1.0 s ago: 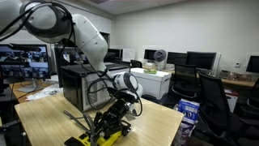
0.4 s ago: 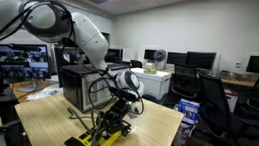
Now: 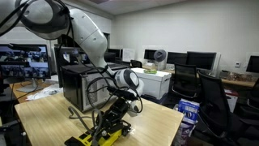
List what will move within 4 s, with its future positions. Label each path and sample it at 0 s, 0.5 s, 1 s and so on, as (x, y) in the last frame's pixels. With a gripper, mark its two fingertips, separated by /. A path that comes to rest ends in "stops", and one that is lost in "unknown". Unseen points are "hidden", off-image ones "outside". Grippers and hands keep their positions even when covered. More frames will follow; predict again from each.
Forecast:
gripper: (96, 140)/(93, 137) (95, 141)/(91, 139) (94, 141)/(91, 139) (95, 142)/(92, 140) outside/(95, 140) (125, 123)/(111, 120) (127, 94)/(115, 92) (115, 79)/(104, 77) (103, 75)/(93, 73)

